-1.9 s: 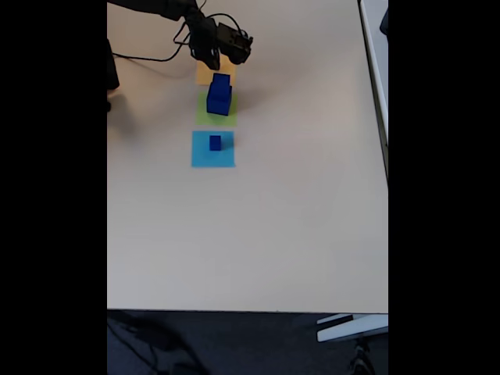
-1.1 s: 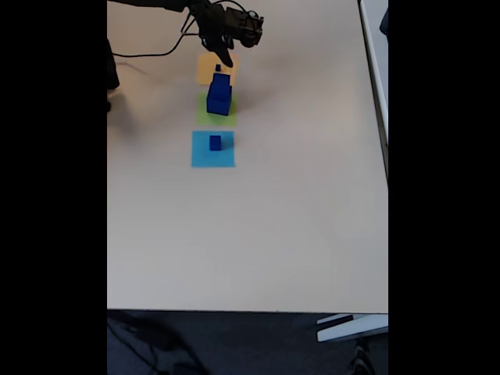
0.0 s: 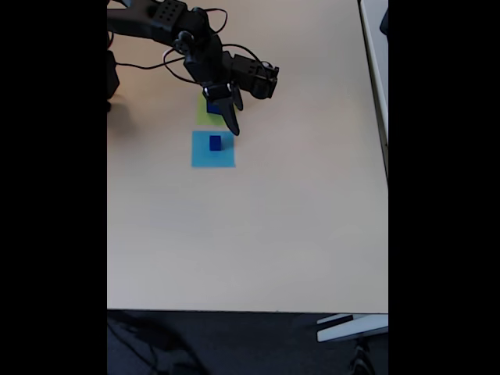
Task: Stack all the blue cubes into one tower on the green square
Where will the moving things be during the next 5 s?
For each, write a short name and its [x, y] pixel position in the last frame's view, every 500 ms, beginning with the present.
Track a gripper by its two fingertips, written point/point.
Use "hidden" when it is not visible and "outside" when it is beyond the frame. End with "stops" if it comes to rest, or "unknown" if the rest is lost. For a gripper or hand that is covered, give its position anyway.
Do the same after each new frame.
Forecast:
small blue cube: [215, 143] [215, 143] [215, 143] [215, 143] [215, 141] [215, 140] [215, 136] [218, 117] [222, 87] [223, 77] [223, 74]
gripper: [243, 112]/[240, 134] [231, 122]/[228, 143] [223, 130]/[219, 150] [220, 136]/[216, 155] [219, 138]/[215, 155] [219, 138]/[218, 144] [216, 136]/[215, 141] [224, 117]/[222, 122] [232, 82]/[230, 88] [222, 75]/[221, 81] [223, 73]/[222, 79]

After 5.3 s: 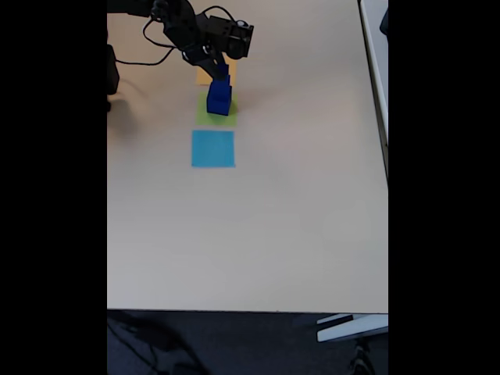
gripper: [226, 72]/[225, 78] [224, 74]/[223, 80] [225, 74]/[224, 80] [225, 75]/[224, 81] [226, 77]/[224, 86] [234, 62]/[233, 79] [247, 27]/[246, 52] [243, 29]/[244, 52] [238, 45]/[240, 67] [232, 54]/[233, 73] [226, 63]/[226, 72]

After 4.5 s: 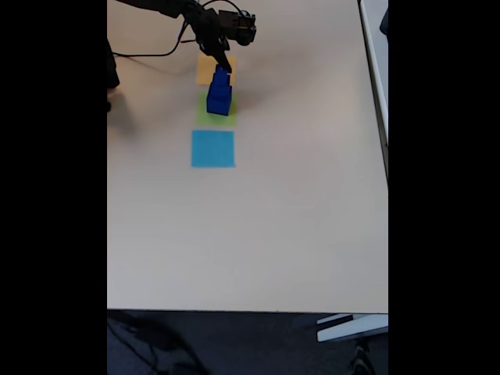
tiny blue cube: [218, 68] [218, 68] [218, 68] [219, 68] [227, 66] [234, 64] [237, 62] [233, 63] [228, 66] [226, 70] [224, 70]
gripper: [232, 54]/[233, 73] [226, 63]/[226, 72] [223, 64]/[224, 71] [220, 67]/[220, 69] [222, 65]/[222, 67] [236, 52]/[236, 54] [242, 61]/[242, 63] [238, 62]/[238, 64] [232, 66]/[232, 68] [231, 70]/[230, 72] [228, 69]/[228, 71]

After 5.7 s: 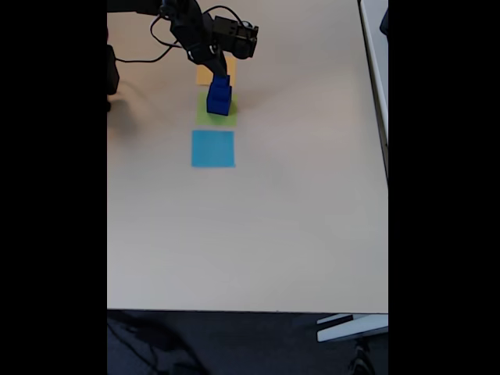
gripper: [227, 72]/[227, 74] [226, 73]/[226, 75] [226, 73]/[225, 85] [243, 34]/[243, 42] [197, 34]/[197, 36] [178, 57]/[178, 57] [180, 78]/[180, 78] [176, 91]/[176, 91] [173, 97]/[173, 97] stops

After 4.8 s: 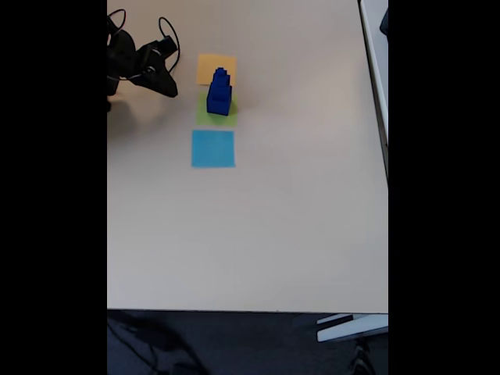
gripper: [173, 99]/[173, 99] [178, 100]/[178, 100] [183, 86]/[183, 86] [194, 94]/[194, 94] [191, 92]/[191, 92] [188, 84]/[188, 84] [198, 86]/[198, 86] [196, 86]/[196, 86] [195, 84]/[195, 84] [195, 77]/[195, 77] [198, 61]/[198, 61]

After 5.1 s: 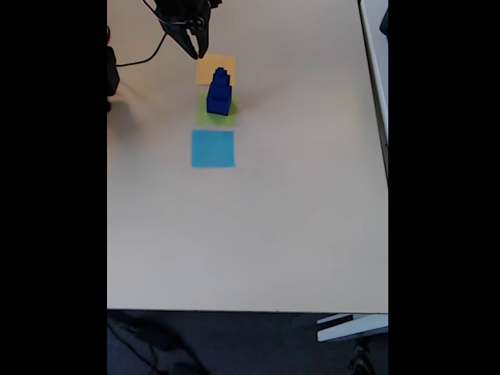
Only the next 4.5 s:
gripper: [199, 59]/[199, 59] [202, 54]/[202, 54] [209, 56]/[209, 56] [211, 55]/[211, 55] [212, 49]/[212, 49] [213, 49]/[213, 49] [216, 47]/[216, 47] [220, 42]/[220, 42] [220, 40]/[220, 40] [219, 38]/[219, 38]

